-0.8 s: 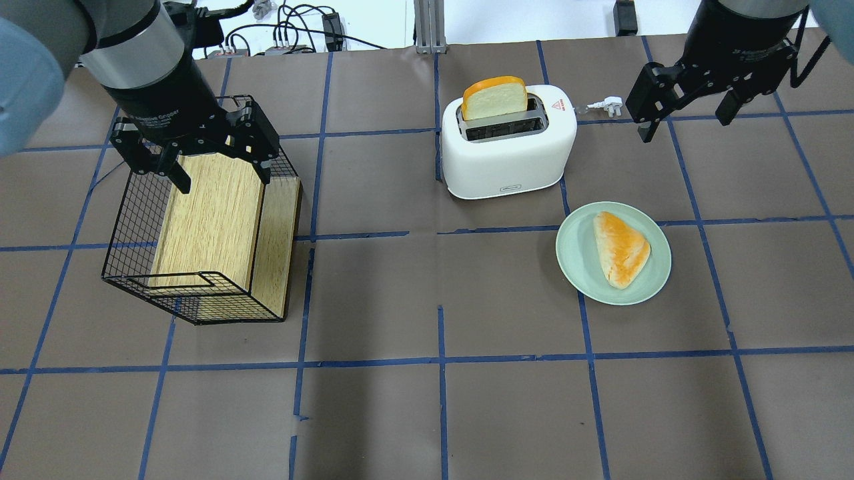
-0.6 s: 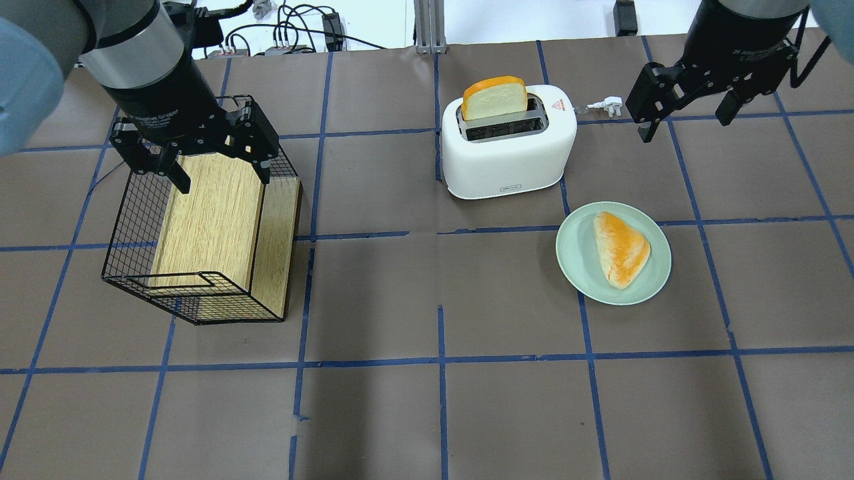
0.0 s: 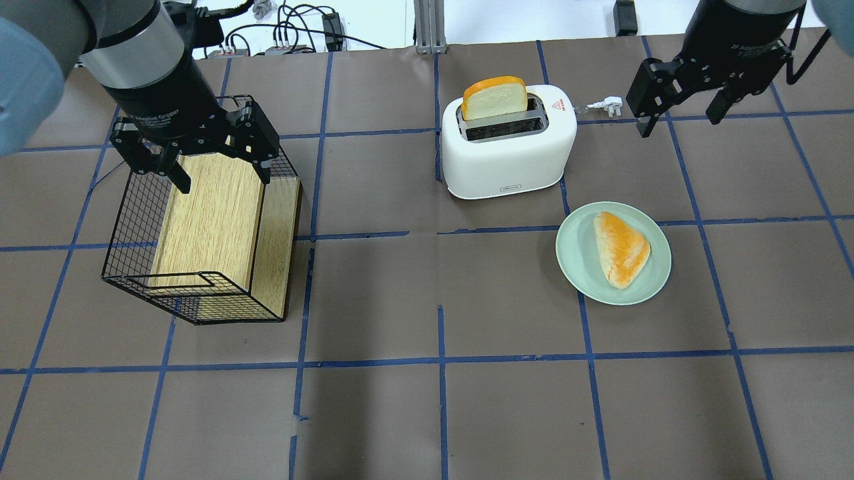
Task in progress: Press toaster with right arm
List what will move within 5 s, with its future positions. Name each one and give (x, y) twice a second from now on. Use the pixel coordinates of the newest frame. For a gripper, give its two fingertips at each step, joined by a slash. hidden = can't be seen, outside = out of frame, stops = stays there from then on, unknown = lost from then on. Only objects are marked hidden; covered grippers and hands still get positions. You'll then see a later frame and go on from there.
robot's right gripper: (643, 131)/(710, 118) (653, 97)/(682, 95) (634, 83)/(635, 83) (602, 76)/(602, 76) (590, 89)/(590, 89) (582, 99)/(582, 99) (582, 108)/(582, 108) (582, 115)/(582, 115) (579, 122)/(580, 122) stops

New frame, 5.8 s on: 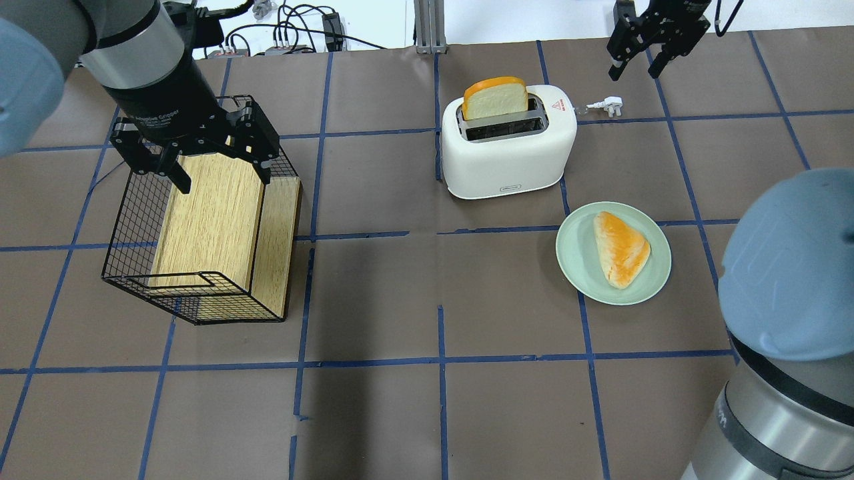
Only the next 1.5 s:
robot's right gripper: (615, 76)/(652, 74) (614, 48)/(671, 34) (630, 95)/(698, 83) (638, 139)/(708, 128)

